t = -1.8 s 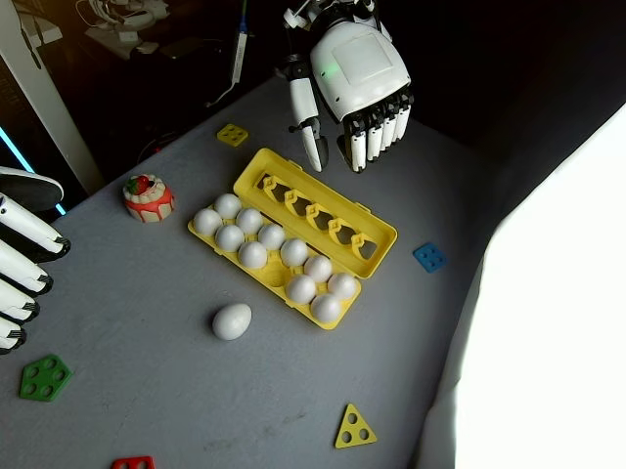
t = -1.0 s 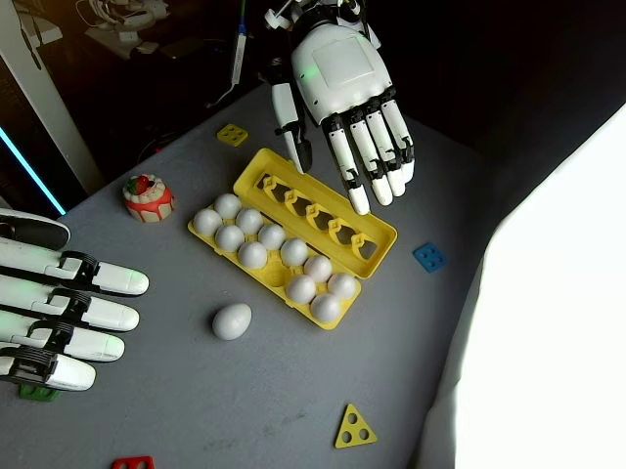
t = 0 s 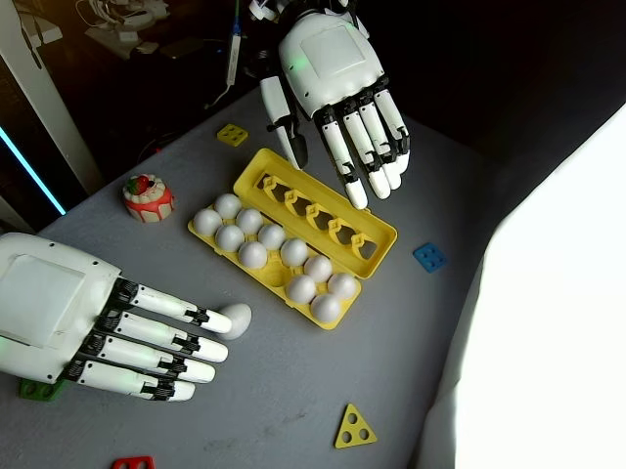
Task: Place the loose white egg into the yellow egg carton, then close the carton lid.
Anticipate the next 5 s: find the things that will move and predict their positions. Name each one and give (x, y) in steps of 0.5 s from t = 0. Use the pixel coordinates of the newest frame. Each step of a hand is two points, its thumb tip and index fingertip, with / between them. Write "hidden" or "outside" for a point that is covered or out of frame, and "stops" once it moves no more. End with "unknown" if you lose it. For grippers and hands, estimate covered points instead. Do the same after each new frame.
left robot hand: (106, 291)/(230, 325) (145, 292)/(248, 330) (184, 292)/(266, 334) (216, 292)/(280, 337) (217, 293)/(276, 335) (219, 293)/(271, 333) (226, 296)/(259, 324) (228, 297)/(256, 325) (233, 292)/(268, 328) (228, 280)/(290, 334) (209, 281)/(287, 336)
right robot hand: (300, 168)/(362, 207) (302, 166)/(365, 201) (304, 163)/(368, 195) (305, 161)/(371, 189) (305, 159)/(372, 188) (302, 159)/(371, 188) (295, 160)/(363, 191) stops

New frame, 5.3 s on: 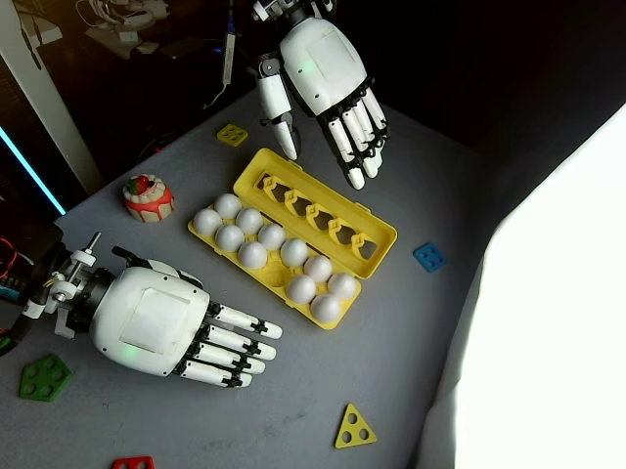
white egg: hidden (218, 326) (218, 326) (218, 327) (224, 321) (236, 307) (256, 270) (273, 267) stops
left robot hand: (202, 288)/(281, 333) (206, 302)/(281, 342) (207, 305)/(275, 345) (210, 308)/(265, 343) (217, 302)/(260, 331) (229, 286)/(272, 313) (246, 248)/(290, 273) (266, 242)/(306, 270) (268, 236)/(317, 270) (266, 228)/(327, 270) (265, 221)/(336, 270)
right robot hand: (294, 159)/(359, 188) (295, 158)/(360, 187) (295, 159)/(360, 188) (295, 159)/(359, 188) (296, 158)/(360, 188) (296, 158)/(360, 188) (299, 158)/(363, 186) (305, 157)/(369, 185) (307, 157)/(371, 184) stops

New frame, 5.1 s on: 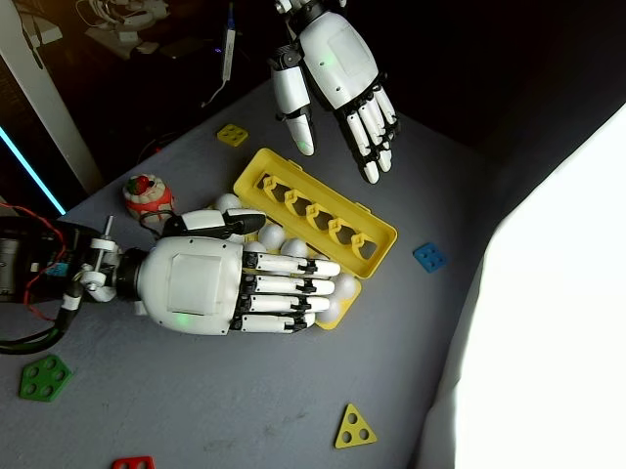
yellow egg carton: (292, 239) (292, 239) (292, 239) (292, 239) (292, 239) (292, 239) (292, 240) (291, 244) (284, 248) (278, 255) (273, 263)
left robot hand: (264, 220)/(338, 270) (179, 257)/(253, 322) (94, 294)/(168, 374) (26, 323)/(101, 413) (29, 323)/(106, 405) (34, 320)/(109, 401) (36, 320)/(112, 399) (37, 318)/(114, 398) stops
right robot hand: (309, 154)/(374, 182) (317, 161)/(368, 184) (325, 168)/(362, 187) (331, 176)/(357, 190) (327, 184)/(351, 196) (322, 188)/(345, 202) (314, 192)/(337, 203) (317, 191)/(342, 208) (289, 188)/(324, 212) (233, 188)/(278, 217) (178, 191)/(231, 224)

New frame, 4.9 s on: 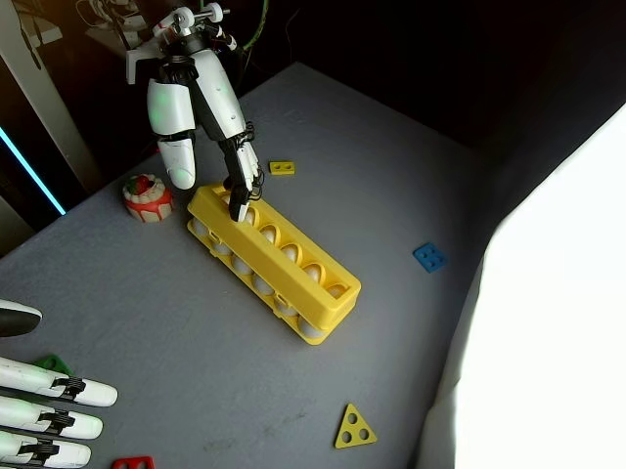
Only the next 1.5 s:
left robot hand: (40, 317)/(116, 396) (40, 317)/(117, 396) (40, 319)/(115, 397) (37, 324)/(79, 396)
right robot hand: (184, 188)/(237, 221) (155, 202)/(208, 236) (168, 205)/(232, 243) (246, 197)/(291, 220)

